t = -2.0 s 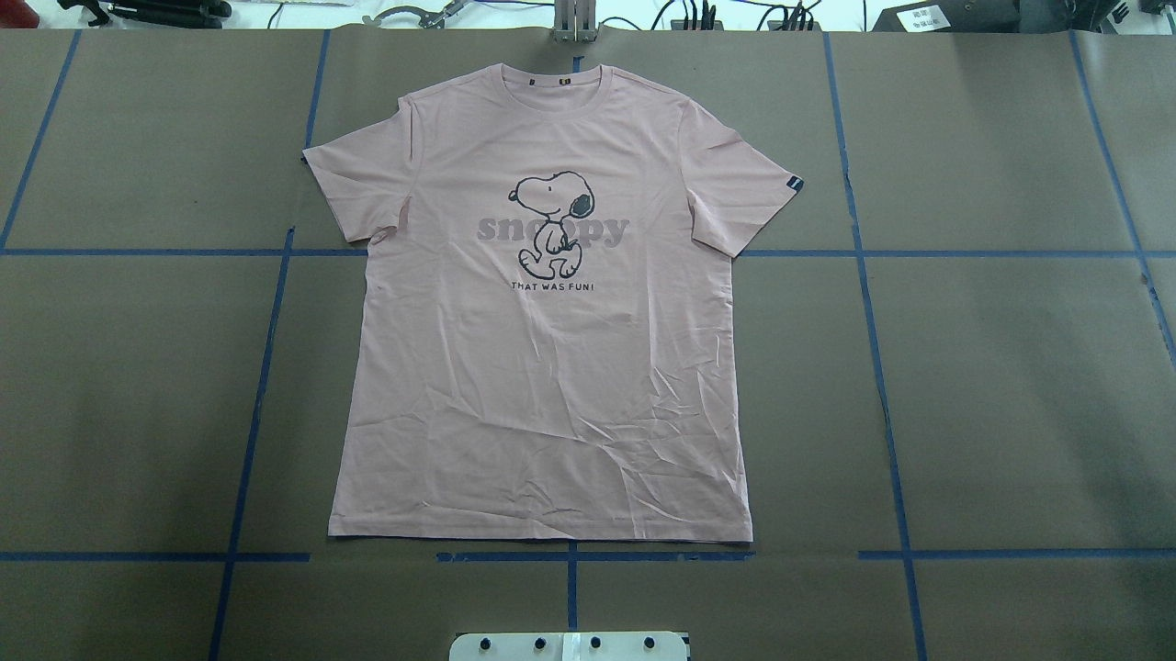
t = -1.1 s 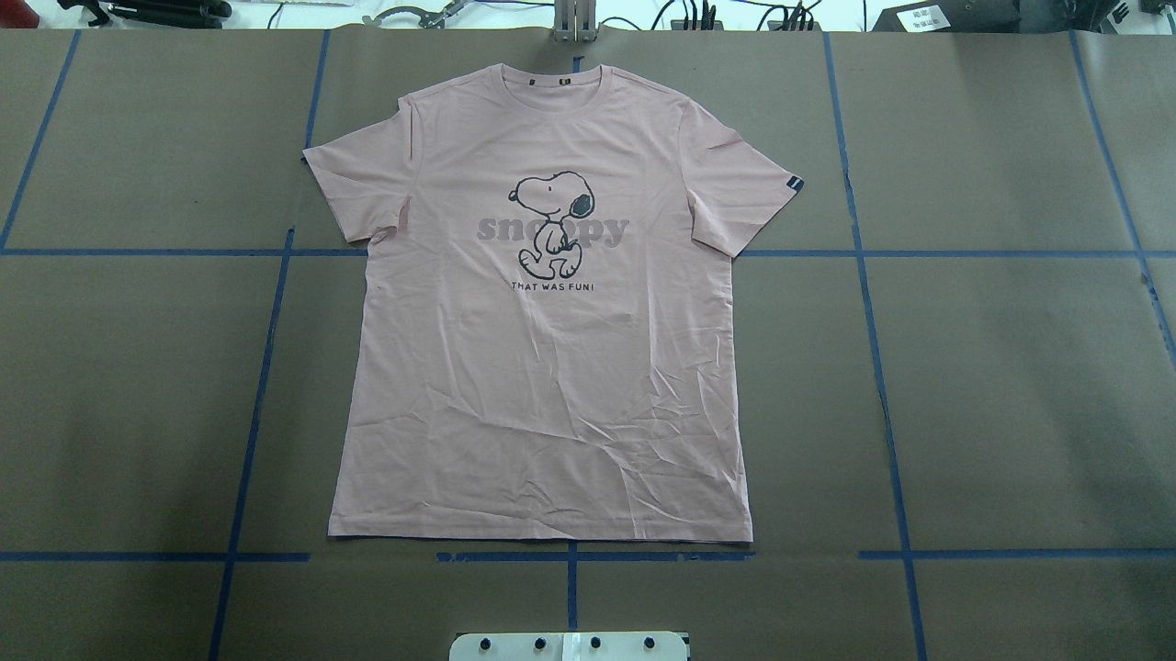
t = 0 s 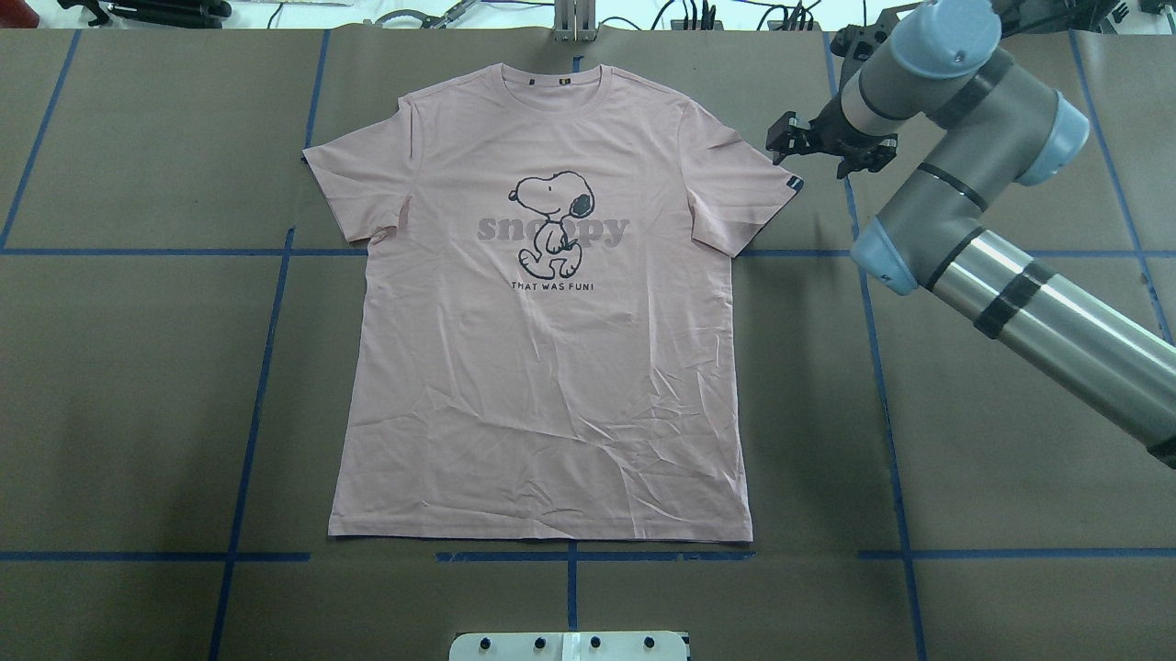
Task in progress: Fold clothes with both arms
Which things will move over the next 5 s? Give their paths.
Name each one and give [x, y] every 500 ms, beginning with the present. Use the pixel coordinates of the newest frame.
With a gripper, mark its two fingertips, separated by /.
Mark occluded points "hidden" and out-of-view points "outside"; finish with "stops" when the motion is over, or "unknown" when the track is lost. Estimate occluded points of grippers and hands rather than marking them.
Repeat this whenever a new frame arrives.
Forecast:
robot's left gripper: outside outside outside outside outside outside outside outside outside [158, 195]/[222, 194] [236, 170]/[293, 167]
robot's right gripper: [777, 159]/[835, 172] [775, 153]/[825, 170] [780, 164]/[817, 176] [779, 173]/[806, 182] [780, 176]/[781, 176] [709, 168]/[710, 168] [668, 151]/[669, 151] [657, 140]/[659, 141] [628, 134]/[669, 151] [653, 174]/[714, 198] [679, 204]/[741, 228]

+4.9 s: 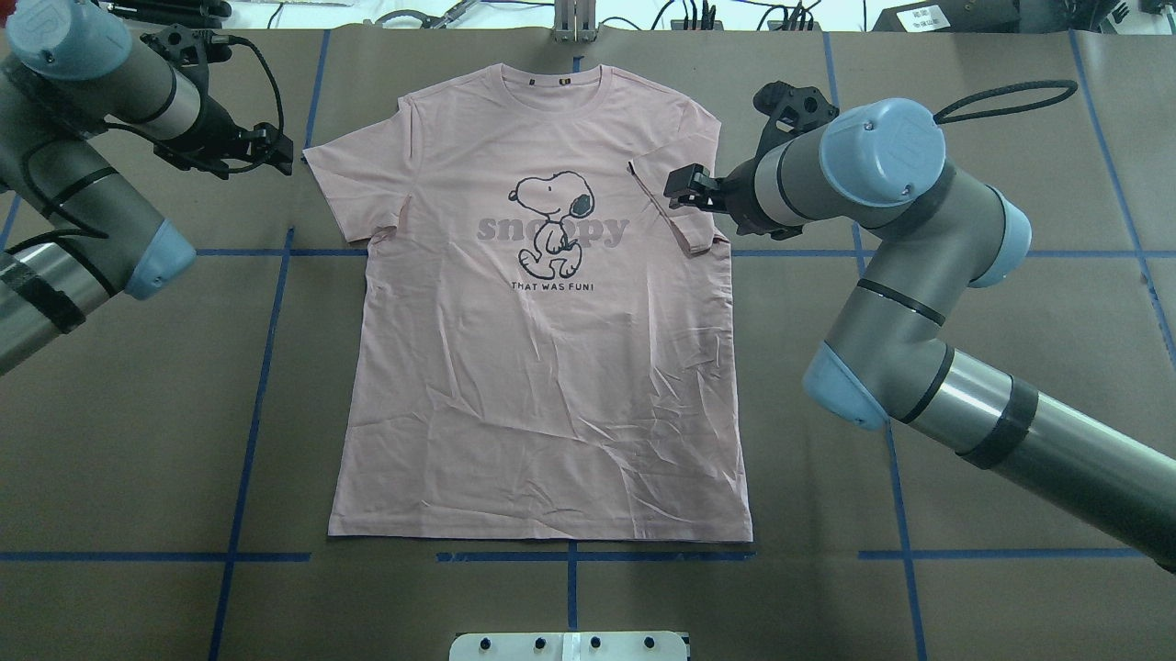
robot's left gripper: [231, 174]/[289, 171] [255, 158]/[304, 157] [280, 151]/[319, 151] [294, 152]/[322, 153] [304, 156]/[314, 156] [323, 149]/[323, 149] [400, 153]/[401, 153] [443, 158]/[444, 157] [459, 147]/[460, 147] [456, 144]/[465, 141] [448, 175]/[480, 162]
robot's right gripper: [676, 201]/[737, 225] [688, 208]/[749, 232] [690, 210]/[751, 234] [690, 211]/[752, 235] [691, 210]/[752, 234] [692, 211]/[753, 234] [696, 213]/[757, 237] [699, 216]/[760, 239] [699, 216]/[759, 240] [699, 217]/[760, 241] [686, 229]/[747, 254]

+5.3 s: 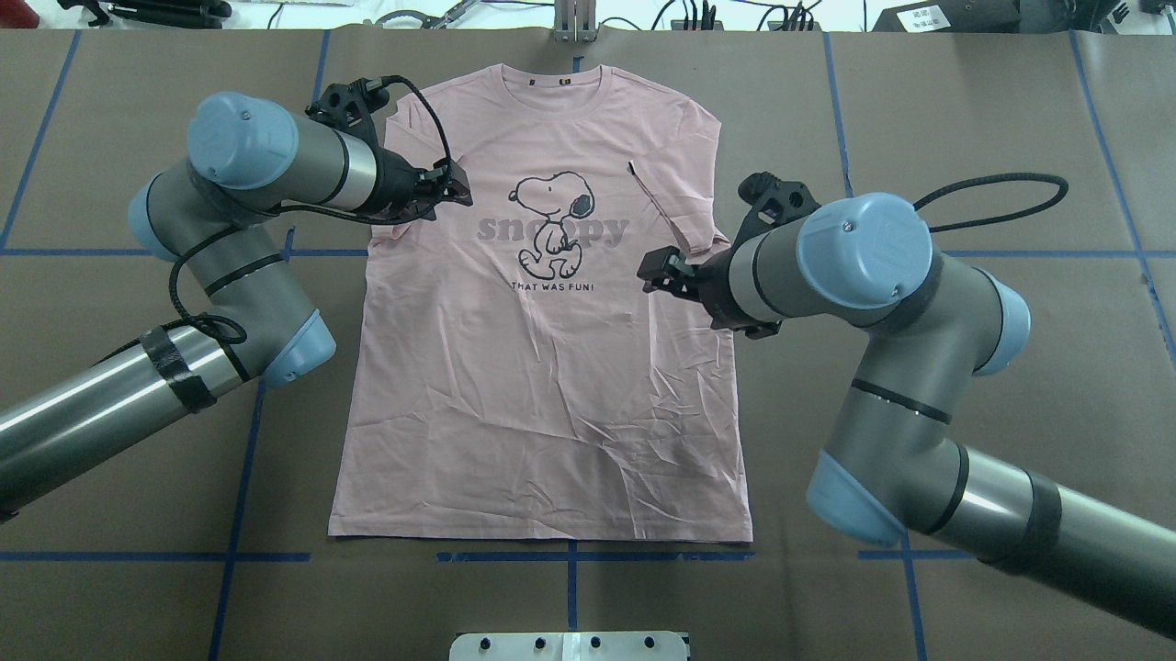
robot's left gripper: [436, 215]/[469, 201] [405, 252]/[440, 238] [398, 255]/[435, 240] [393, 256]/[430, 241] [393, 254]/[431, 238] [389, 278]/[428, 260] [363, 407]/[406, 386] [326, 484]/[373, 461] [328, 509]/[376, 488] [319, 512]/[367, 491] [311, 522]/[358, 503]
robot's right gripper: [649, 293]/[711, 326] [678, 451]/[746, 485] [711, 497]/[773, 536] [717, 506]/[769, 540] [732, 519]/[745, 527] [731, 515]/[733, 516] stops

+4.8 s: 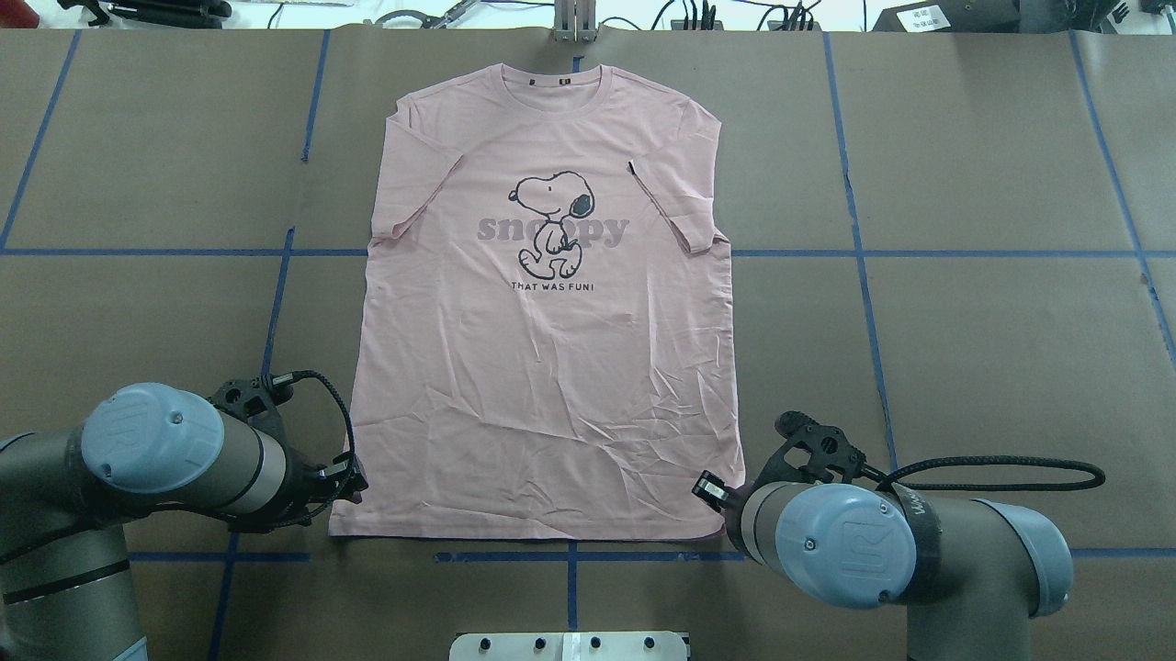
pink Snoopy T-shirt: [546, 308] [546, 308] [546, 308] [545, 310] [548, 319] [560, 339] [571, 351] [569, 296] [567, 252] [566, 233] [568, 229]
robot's left gripper: [312, 517]/[359, 497] [312, 529]/[358, 510] [314, 538]/[356, 521] [326, 537]/[348, 528] [339, 534]/[341, 534] [357, 538]/[359, 537] [378, 533]/[380, 532] [395, 377]/[396, 377] [375, 229]/[377, 228] [379, 173]/[380, 172] [400, 154]/[401, 154]
robot's right gripper: [729, 508]/[730, 509] [729, 508]/[730, 508] [729, 508]/[730, 509] [731, 508]/[732, 509] [731, 509]/[732, 509] [767, 539]/[768, 540] [782, 546]/[783, 547] [739, 358]/[740, 359] [743, 209]/[744, 209] [738, 142]/[739, 143] [733, 140]/[734, 140]

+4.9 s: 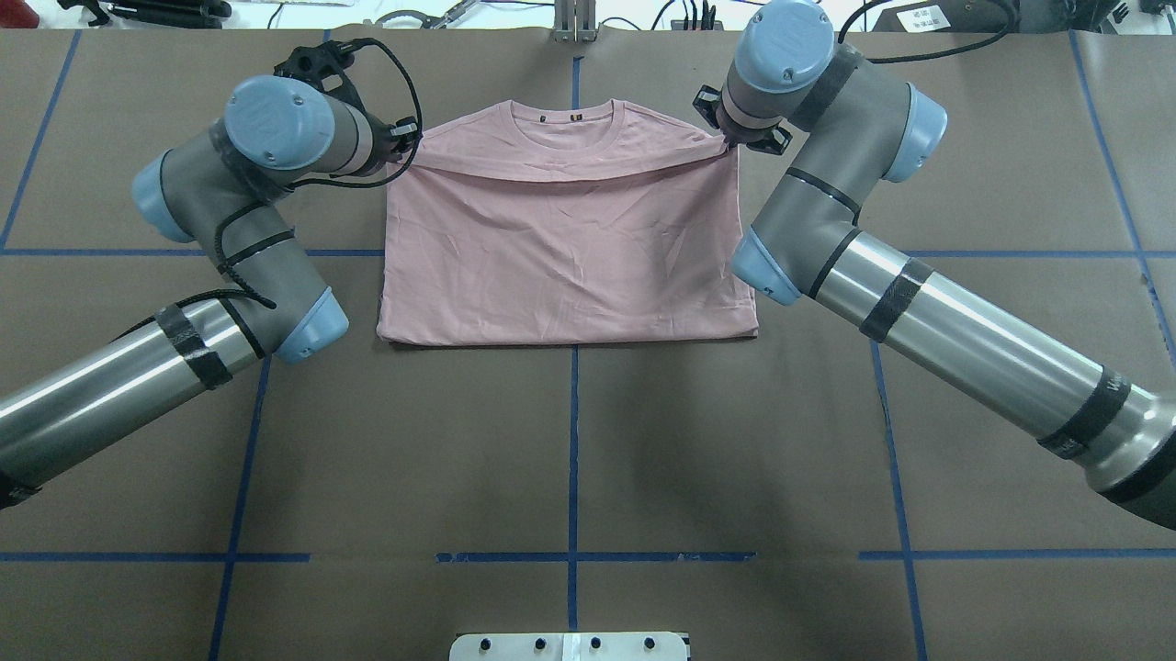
robot's left gripper: [395, 156]/[396, 156] [403, 154]/[405, 153] [394, 155]/[396, 154] [392, 156]/[400, 152] [380, 177]/[395, 170] stops
robot's right gripper: [732, 138]/[733, 139] [730, 141]/[732, 141] [730, 139]/[731, 140] [720, 135]/[725, 137] [709, 121]/[741, 141] [719, 233]/[752, 254] [731, 287]/[765, 310] [730, 305]/[763, 328] [736, 309]/[764, 329] [742, 316]/[750, 321] [744, 324]/[745, 325]

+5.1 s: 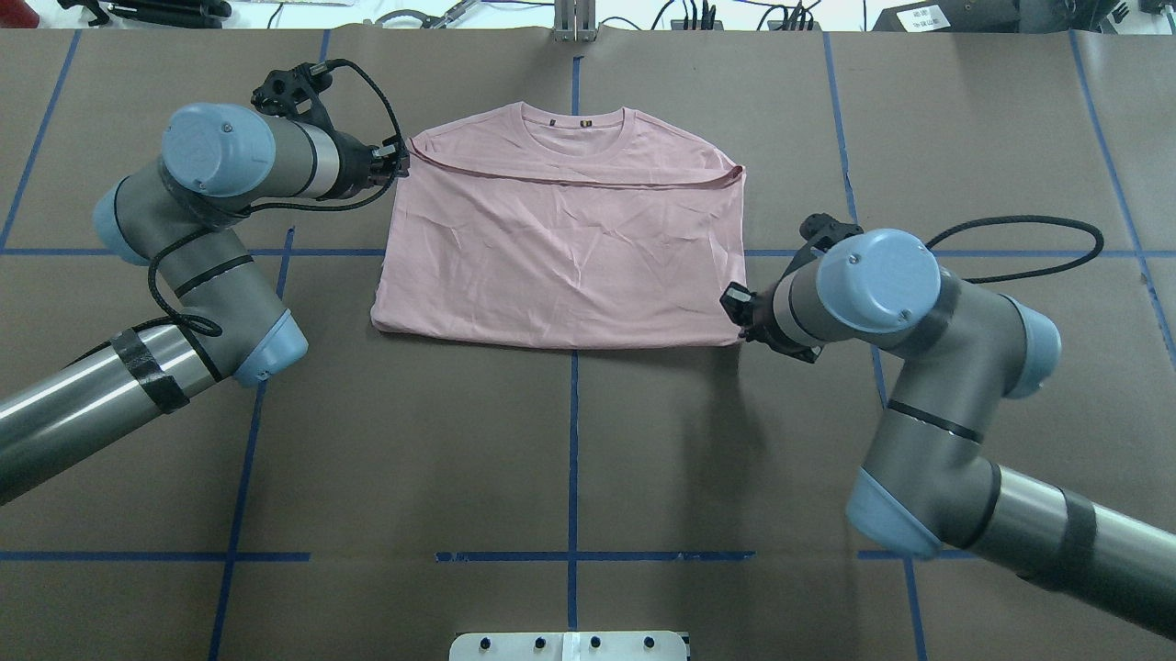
pink Snoopy T-shirt: [564, 231] [618, 341] [633, 403] [636, 417] [636, 417] [636, 417] [636, 417] [636, 417] [632, 413] [627, 408] [614, 396]
robot's left gripper: [389, 180]/[406, 172] [404, 179]/[421, 170] [427, 244]/[444, 232] [413, 347]/[432, 334] [397, 390]/[416, 378] [403, 400]/[424, 388] [407, 391]/[429, 379] [405, 390]/[428, 377] [411, 398]/[428, 389] [418, 382]/[419, 382] [398, 311]/[398, 311]
robot's right gripper: [745, 334]/[746, 334] [742, 498]/[744, 499] [740, 583]/[749, 589] [727, 520]/[785, 564] [743, 419]/[804, 475] [744, 383]/[802, 438] [746, 380]/[804, 434] [746, 379]/[803, 434] stops

